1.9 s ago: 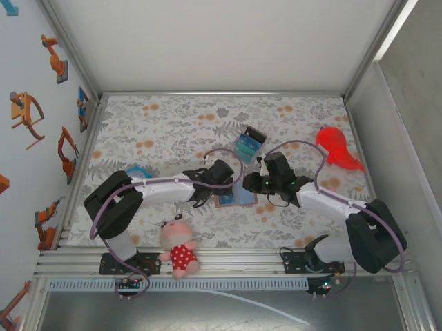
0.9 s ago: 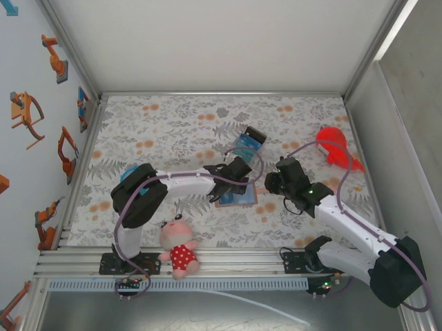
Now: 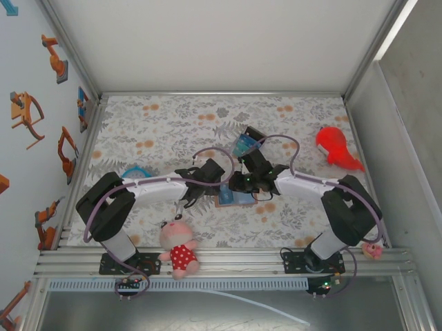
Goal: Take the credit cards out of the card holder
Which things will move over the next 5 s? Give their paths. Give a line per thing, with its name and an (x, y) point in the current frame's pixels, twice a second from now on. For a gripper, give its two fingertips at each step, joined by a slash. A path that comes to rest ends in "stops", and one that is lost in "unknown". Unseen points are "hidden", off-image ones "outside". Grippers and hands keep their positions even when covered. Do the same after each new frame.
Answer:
blue credit card: (226, 194) (226, 194) (226, 194) (225, 194) (223, 193) (221, 192) (224, 193) (228, 193) (233, 192) (235, 191) (236, 191)
robot's left gripper: (190, 180)/(213, 183) (194, 184)/(217, 188) (193, 185)/(216, 190) (191, 185)/(214, 190) (190, 184)/(213, 189) (189, 184)/(212, 189) (190, 184)/(213, 189) (191, 185)/(214, 190) (192, 185)/(214, 190) (192, 183)/(215, 189) (203, 176)/(226, 182)
robot's right gripper: (230, 186)/(233, 186) (228, 189)/(231, 190) (230, 191)/(233, 191) (230, 192)/(232, 193) (228, 192)/(229, 192) (226, 191)/(226, 191) (230, 191)/(230, 191) (235, 190)/(235, 190) (239, 189)/(239, 189) stops

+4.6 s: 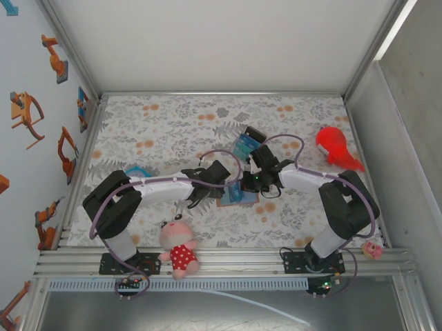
blue credit card: (235, 191) (236, 191) (237, 190) (236, 190) (237, 190) (242, 189) (248, 169) (251, 143) stops
robot's left gripper: (194, 181)/(216, 186) (204, 178)/(227, 184) (205, 182)/(227, 189) (205, 182)/(227, 189) (205, 182)/(227, 189) (203, 181)/(225, 188) (200, 176)/(223, 183) (186, 168)/(211, 172) (175, 170)/(200, 171) stops
robot's right gripper: (242, 188)/(242, 188) (241, 188)/(241, 188) (243, 187)/(243, 187) (241, 187)/(244, 187) (237, 186)/(238, 186) (243, 185)/(243, 185) (250, 164)/(250, 164) (251, 137)/(251, 137) (249, 133)/(249, 133) (249, 134)/(249, 134) (248, 139)/(248, 139)

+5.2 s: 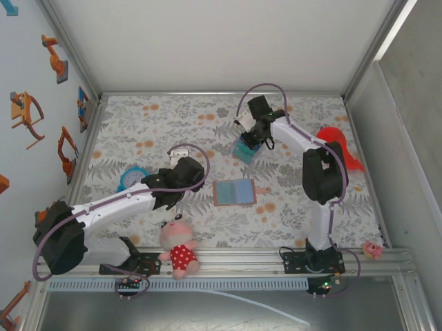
robot's left gripper: (172, 170)/(197, 171) (172, 170)/(197, 171) (170, 169)/(196, 170) (165, 168)/(190, 166) (154, 171)/(178, 165) (150, 174)/(174, 166) (150, 174)/(174, 166) (151, 175)/(175, 168) (156, 174)/(181, 169) (174, 171)/(198, 170) (190, 184)/(212, 184)
robot's right gripper: (248, 141)/(248, 140) (247, 141)/(250, 139) (253, 133)/(258, 131) (250, 166)/(256, 165) (226, 192)/(236, 190) (215, 196)/(226, 192) (217, 198)/(227, 195) (220, 196)/(225, 194) (223, 193)/(223, 193) (226, 192)/(226, 192) (226, 191)/(226, 191)

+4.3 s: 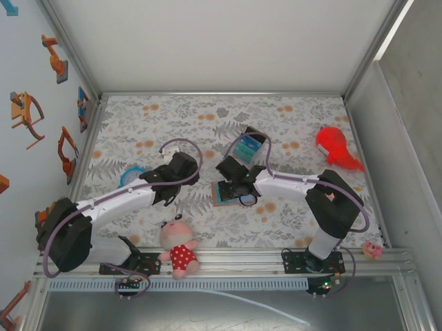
robot's left gripper: (167, 170)/(191, 168) (184, 178)/(208, 178) (193, 189)/(215, 191) (191, 188)/(214, 190) (191, 190)/(214, 190) (191, 190)/(214, 190) (191, 188)/(214, 187) (189, 188)/(212, 188) (188, 190)/(211, 190) (190, 185)/(213, 186) (192, 187)/(214, 189)
robot's right gripper: (225, 192)/(225, 192) (227, 192)/(227, 192) (225, 191)/(225, 191) (230, 190)/(233, 190) (249, 190)/(254, 190) (248, 182)/(252, 182) (228, 187)/(231, 188) (228, 191)/(230, 192) stops

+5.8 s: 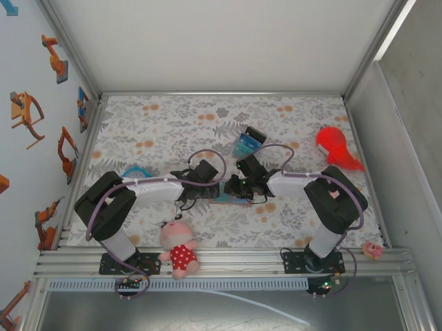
teal credit card: (222, 192) (223, 192) (223, 192) (224, 191) (225, 191) (228, 191) (230, 191) (232, 190) (233, 189) (233, 189) (236, 187)
robot's left gripper: (191, 188)/(214, 190) (191, 191)/(214, 192) (189, 192)/(212, 193) (188, 192)/(211, 193) (189, 192)/(212, 193) (189, 191)/(212, 192) (195, 184)/(218, 188) (200, 186)/(222, 190) stops
robot's right gripper: (225, 191)/(228, 192) (227, 191)/(230, 193) (226, 191)/(227, 192) (226, 190)/(226, 190) (229, 191)/(229, 191) (235, 190)/(235, 190) (236, 190)/(236, 190) (237, 190)/(237, 190) (236, 187)/(238, 188) (231, 186)/(234, 187) (236, 186)/(236, 186)

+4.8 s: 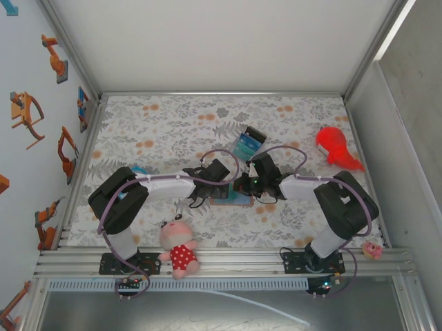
teal credit card: (233, 190) (240, 183) (248, 157) (247, 153) (247, 149) stops
robot's left gripper: (200, 187)/(222, 190) (197, 185)/(220, 189) (190, 174)/(214, 176) (178, 172)/(202, 173) (174, 173)/(199, 173) (174, 173)/(198, 173) (173, 173)/(198, 173) (171, 170)/(196, 169) (161, 171)/(186, 168) (149, 174)/(174, 166) (142, 178)/(165, 168)
robot's right gripper: (233, 188)/(233, 188) (240, 180)/(240, 180) (248, 152)/(248, 152) (246, 144)/(246, 144) (246, 144)/(246, 144) (243, 146)/(243, 146) (241, 148)/(244, 146) (246, 141)/(251, 138) (244, 164)/(251, 163) (228, 186)/(238, 183) (216, 194)/(227, 190)

